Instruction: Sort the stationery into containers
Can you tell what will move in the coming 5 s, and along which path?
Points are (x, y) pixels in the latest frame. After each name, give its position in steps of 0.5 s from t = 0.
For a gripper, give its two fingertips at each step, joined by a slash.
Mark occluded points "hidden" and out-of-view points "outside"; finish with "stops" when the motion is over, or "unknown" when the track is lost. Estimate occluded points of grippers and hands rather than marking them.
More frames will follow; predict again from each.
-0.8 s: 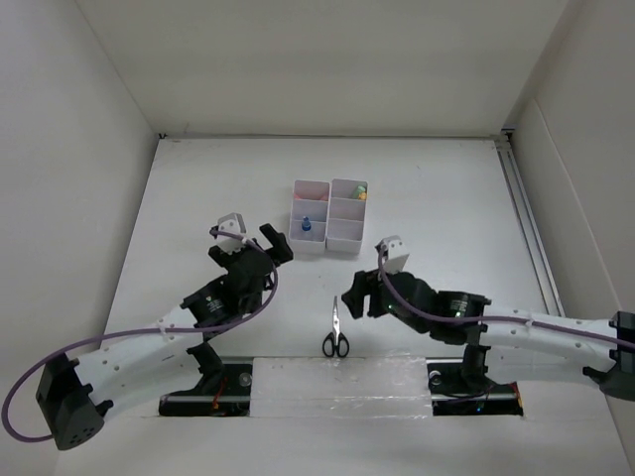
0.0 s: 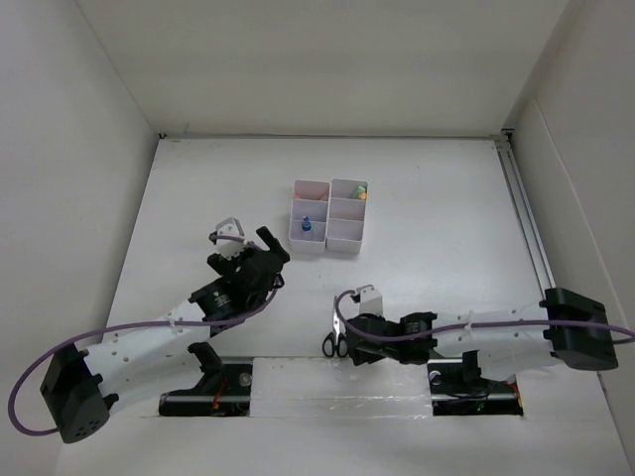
black-handled scissors: (335, 332) (335, 332) (333, 331) (331, 329) (349, 309) (373, 217) (361, 201) (349, 205) (348, 208) (347, 212) (346, 215)
robot's right gripper: (350, 352)/(365, 346) (344, 347)/(359, 342) (336, 341)/(342, 339) (340, 339)/(340, 339) (361, 311)/(361, 311) (378, 228)/(379, 228) (362, 204)/(362, 204) (355, 211)/(355, 211) (356, 214)/(356, 214) (355, 220)/(355, 220) (354, 224)/(354, 224)

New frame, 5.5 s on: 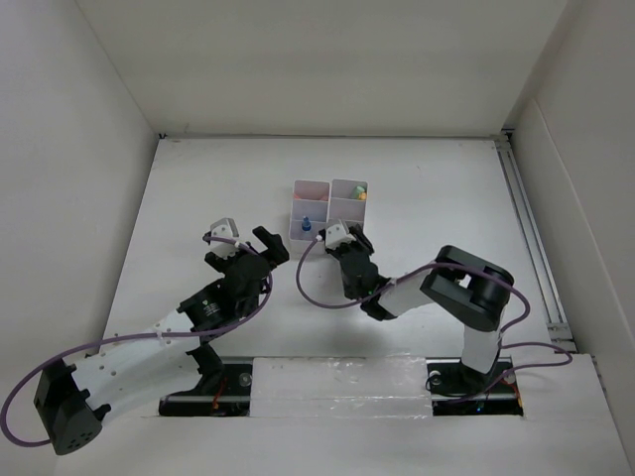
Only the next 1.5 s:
robot's left gripper: (244, 250)/(277, 235) (244, 250)/(277, 235) (231, 250)/(263, 229) (215, 250)/(243, 226)
robot's right gripper: (348, 228)/(358, 223) (354, 224)/(378, 217) (398, 215)/(441, 213) (423, 244)/(463, 237)

